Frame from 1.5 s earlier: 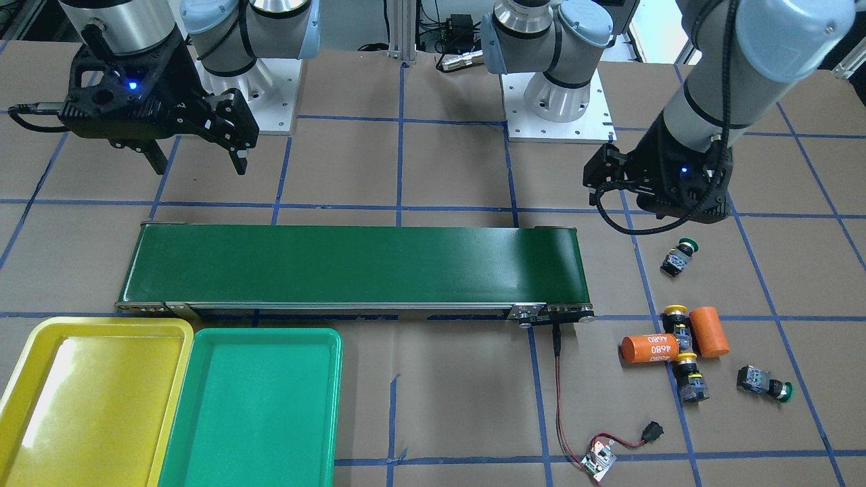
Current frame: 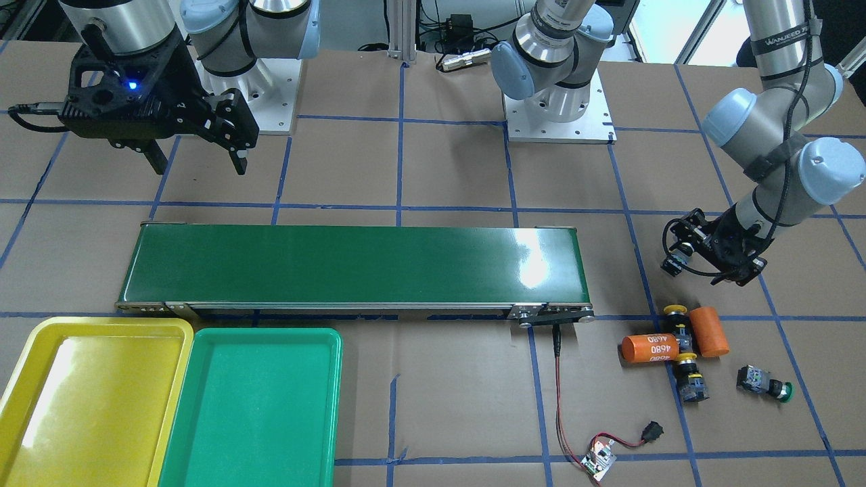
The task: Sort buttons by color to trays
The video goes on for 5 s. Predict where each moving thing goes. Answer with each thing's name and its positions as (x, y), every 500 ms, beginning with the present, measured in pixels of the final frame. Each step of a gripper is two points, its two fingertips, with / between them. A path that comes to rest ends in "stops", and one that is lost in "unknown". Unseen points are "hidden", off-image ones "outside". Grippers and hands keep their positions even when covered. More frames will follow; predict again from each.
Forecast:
green-capped push button: (679, 257) (679, 257) (679, 257) (679, 257) (691, 254) (657, 249) (611, 250) (582, 258) (553, 265) (534, 267) (528, 263)
robot's left gripper: (711, 280)/(673, 249) (708, 280)/(673, 250) (696, 275)/(663, 246) (686, 270)/(665, 251) (696, 263)/(679, 251) (669, 261)/(647, 253) (597, 249)/(574, 246) (558, 264)/(536, 263) (550, 273)/(529, 272) (542, 269)/(522, 268) (547, 262)/(515, 260)

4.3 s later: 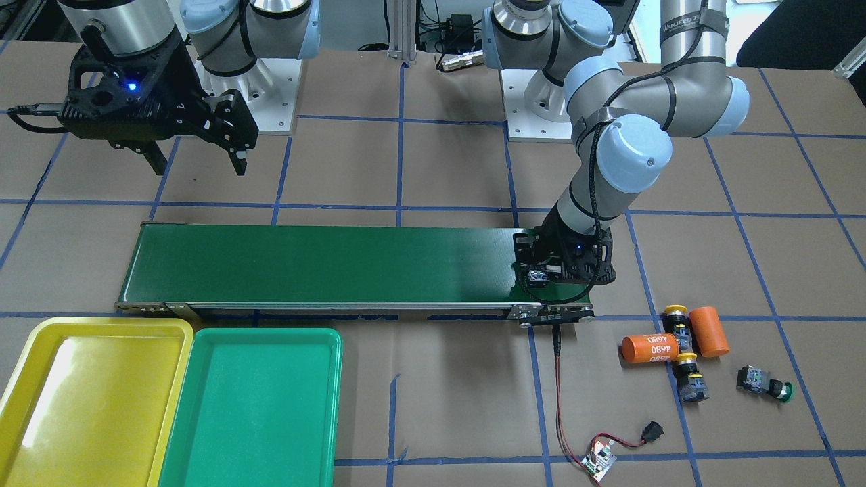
green-capped push button: (537, 269) (531, 265) (524, 261) (512, 260) (500, 260) (490, 260) (479, 260) (469, 259) (458, 258) (447, 258) (436, 258)
orange cylinder marked 4680: (649, 349) (649, 349) (649, 349) (649, 349) (649, 349) (649, 349) (649, 349) (649, 349) (643, 342) (619, 319) (596, 295)
robot's left gripper: (545, 272)/(524, 271) (540, 266)/(520, 265) (564, 263)/(517, 260) (611, 308)/(561, 290) (652, 339)/(607, 303) (671, 357)/(641, 311) (661, 365)/(642, 317) (648, 367)/(631, 323) (648, 365)/(636, 340) (654, 344)/(633, 323) (610, 312)/(589, 290)

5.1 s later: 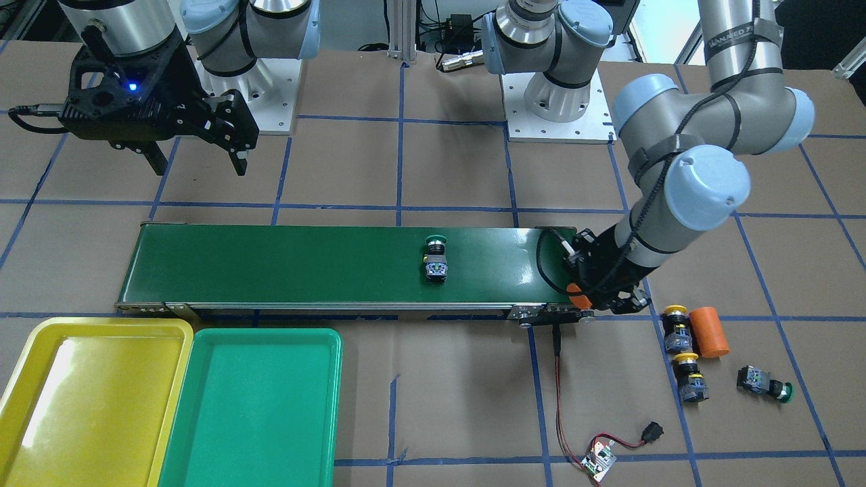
green-capped push button: (434, 258) (425, 258) (415, 258) (403, 258) (393, 258) (382, 258) (371, 258) (360, 258) (349, 258) (338, 257) (327, 257)
orange cylinder marked 4680: (591, 291) (561, 270) (532, 252) (524, 260) (514, 260) (504, 260) (493, 260) (482, 260) (471, 260) (460, 260) (449, 260)
robot's left gripper: (595, 304)/(576, 281) (531, 265)/(521, 241) (524, 266)/(519, 241) (522, 273)/(514, 245) (542, 279)/(524, 241) (634, 300)/(589, 266) (701, 315)/(649, 301) (732, 320)/(686, 316) (737, 331)/(692, 329) (733, 334)/(691, 332) (724, 334)/(700, 333)

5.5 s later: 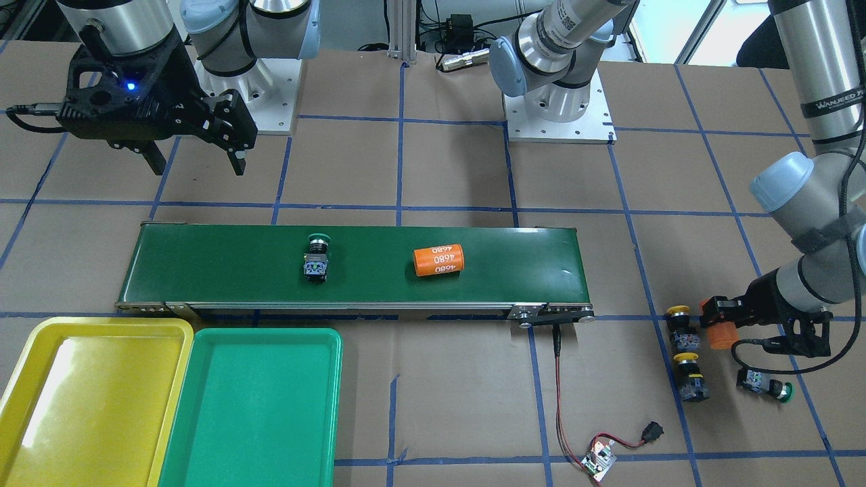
green-capped push button: (315, 257) (304, 257) (294, 257) (283, 257) (272, 257) (260, 258) (248, 258) (235, 258) (234, 294) (235, 336) (237, 378)
orange cylinder marked 4680: (438, 260) (428, 260) (416, 260) (405, 260) (393, 260) (382, 260) (371, 260) (359, 260) (347, 259) (334, 259) (322, 258)
plain orange cylinder: (719, 323) (664, 299) (610, 283) (554, 273) (506, 263) (500, 261) (493, 259) (483, 260) (472, 260) (459, 260) (447, 260)
robot's left gripper: (725, 325)/(701, 324) (679, 299)/(654, 294) (595, 278)/(573, 261) (548, 270)/(532, 246) (509, 277)/(504, 253) (501, 267)/(498, 244) (498, 266)/(495, 243) (506, 273)/(498, 232) (559, 293)/(536, 251) (630, 318)/(590, 281) (688, 345)/(638, 318)
robot's right gripper: (238, 170)/(166, 170) (238, 170)/(165, 169) (246, 179)/(179, 177) (266, 213)/(209, 212) (275, 239)/(223, 237) (275, 257)/(223, 255) (265, 261)/(216, 257) (246, 265)/(221, 263) (229, 292)/(205, 290) (219, 374)/(194, 373) (228, 379)/(181, 378)

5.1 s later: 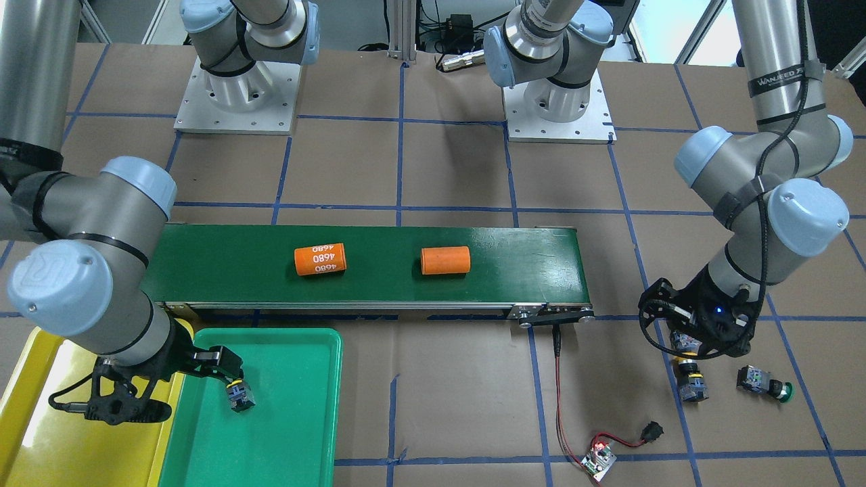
orange cylinder marked 4680: (319, 258) (308, 258) (297, 258) (285, 258) (274, 258) (262, 258) (250, 258) (238, 258) (227, 258) (216, 257) (205, 257)
plain orange cylinder: (445, 260) (434, 260) (423, 260) (412, 260) (401, 260) (389, 260) (377, 260) (365, 260) (356, 260) (343, 260) (332, 260)
yellow-capped push button: (682, 329) (682, 329) (681, 329) (680, 329) (679, 329) (646, 302) (607, 271) (569, 244) (530, 251) (513, 264) (502, 266)
robot's left gripper: (695, 351)/(644, 325) (710, 362)/(660, 344) (717, 348)/(670, 338) (703, 336)/(659, 330) (693, 329)/(662, 325) (693, 323)/(675, 320) (666, 289)/(646, 282) (577, 240)/(560, 227) (543, 252)/(529, 236) (521, 270)/(512, 253) (504, 271)/(501, 254)
robot's right gripper: (227, 374)/(175, 372) (213, 307)/(150, 304) (234, 195)/(166, 194) (247, 156)/(178, 157) stops

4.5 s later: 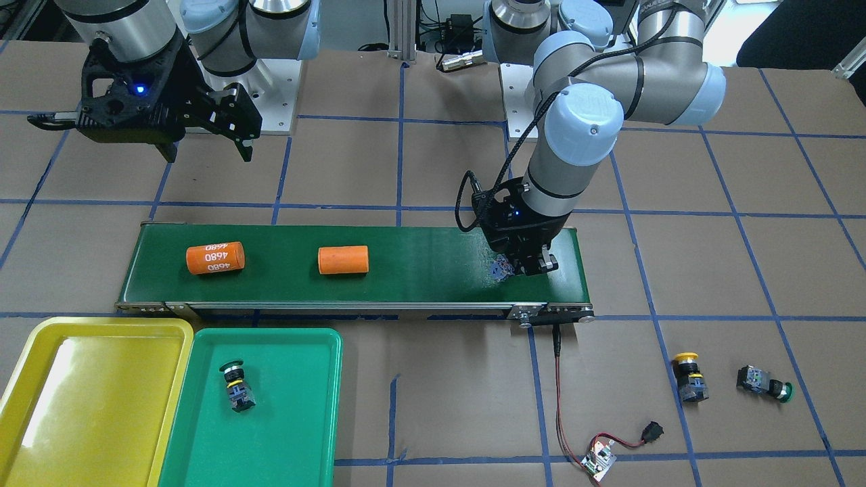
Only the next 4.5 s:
orange cylinder marked 4680: (215, 257) (204, 257) (193, 257) (182, 257) (170, 257) (159, 256) (147, 256) (133, 256) (120, 257) (87, 280)
plain orange cylinder: (342, 260) (332, 260) (321, 260) (310, 260) (299, 259) (288, 259) (278, 258) (266, 258) (255, 258) (243, 258)
yellow-capped push button: (511, 265) (501, 266) (490, 268) (479, 269) (468, 269) (458, 269) (447, 269) (437, 269) (426, 269) (416, 269)
yellow-capped push button: (690, 377) (690, 377) (690, 377) (690, 377) (690, 377) (690, 377) (690, 378) (691, 379) (693, 380) (633, 328)
robot's left gripper: (519, 270)/(511, 253) (503, 270)/(500, 253) (500, 274)/(496, 244) (544, 300)/(526, 257) (656, 372)/(607, 327) (708, 399)/(653, 374) (722, 386)/(673, 374) (710, 380)/(666, 371) (697, 383)/(680, 380) (646, 337)/(629, 329)

